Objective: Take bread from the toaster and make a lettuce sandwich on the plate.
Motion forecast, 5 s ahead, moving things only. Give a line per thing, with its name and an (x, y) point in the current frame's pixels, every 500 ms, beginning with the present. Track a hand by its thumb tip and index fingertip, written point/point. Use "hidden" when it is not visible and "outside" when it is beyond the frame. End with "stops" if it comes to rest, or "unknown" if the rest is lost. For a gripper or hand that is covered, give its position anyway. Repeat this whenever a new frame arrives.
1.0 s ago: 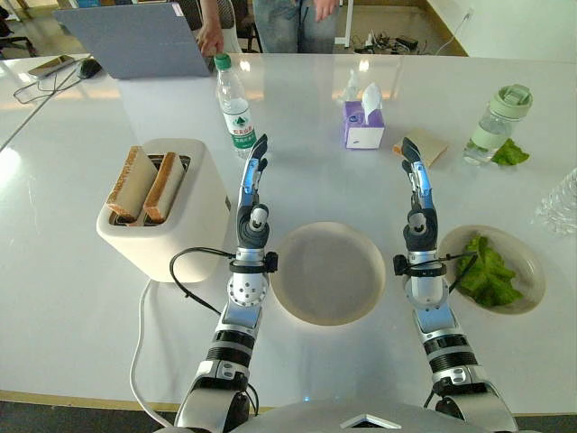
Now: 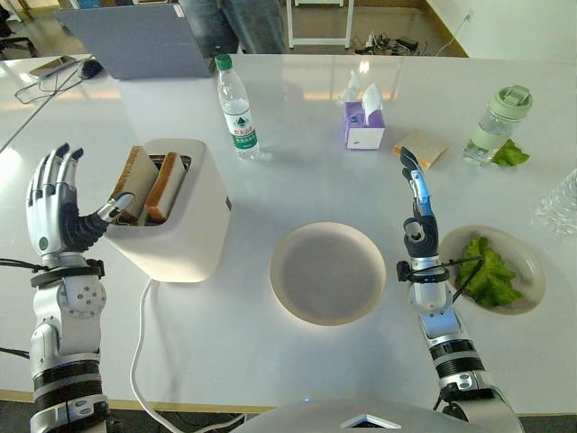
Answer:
white bread slice: (135, 187) (107, 156) (78, 125) (234, 213) (327, 278) (329, 283) stops
green lettuce leaf: (487, 272) (487, 272) (487, 272) (487, 272) (487, 272) (487, 272) (503, 267) (439, 268) (353, 271) (339, 271) (340, 270)
left robot hand: (130, 196)/(80, 151) (91, 165)/(56, 133) (51, 134)/(32, 115) (220, 202)/(216, 186) (316, 255)/(319, 241) (308, 270)/(298, 223) (302, 272)/(289, 216) (295, 266)/(277, 205) (287, 257)/(264, 192) (203, 216)/(150, 153) (177, 211)/(139, 176)
right robot hand: (412, 226)/(403, 150) (410, 229)/(401, 151) (408, 231)/(398, 152) (454, 228)/(467, 159) (490, 238)/(522, 185) (475, 276)/(505, 238) (488, 279)/(507, 238) (433, 285)/(438, 245) (360, 295)/(350, 257) (346, 303)/(334, 240) (352, 289)/(346, 223)

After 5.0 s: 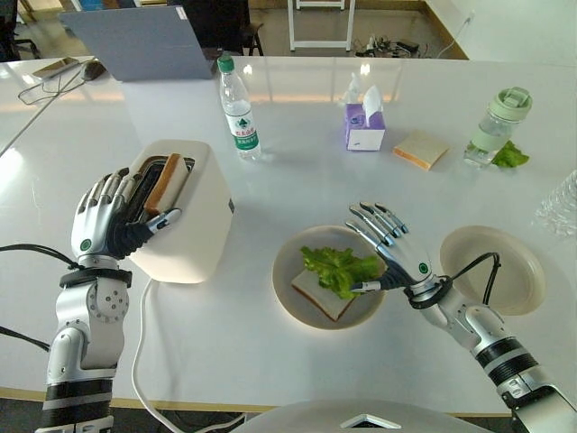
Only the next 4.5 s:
white bread slice: (328, 286) (328, 286) (328, 286) (328, 286) (328, 286) (328, 286) (328, 286) (328, 286) (330, 258) (328, 217)
white bread slice: (168, 189) (180, 195) (238, 224) (296, 253) (332, 269) (331, 272) (328, 276) (328, 276) (329, 251) (327, 212)
green lettuce leaf: (340, 270) (340, 270) (340, 271) (339, 271) (338, 272) (337, 270) (337, 270) (337, 270) (336, 244) (334, 207)
round beige plate: (330, 277) (330, 277) (330, 277) (330, 277) (330, 277) (330, 277) (330, 277) (330, 277) (331, 249) (329, 212)
left robot hand: (179, 212)/(139, 175) (176, 205)/(156, 188) (227, 226)/(211, 211) (277, 247)/(266, 233) (313, 258)/(305, 247) (314, 260)/(306, 247) (261, 235)/(209, 144) (272, 350)/(274, 329) (314, 313)/(320, 295) (306, 256)/(308, 240)
right robot hand: (352, 289)/(346, 223) (353, 295)/(346, 229) (353, 307)/(343, 235) (354, 318)/(340, 241) (354, 338)/(332, 263) (358, 349)/(326, 289) (356, 347)/(325, 290) (375, 335)/(366, 317) (351, 321)/(344, 304) (343, 263)/(341, 246)

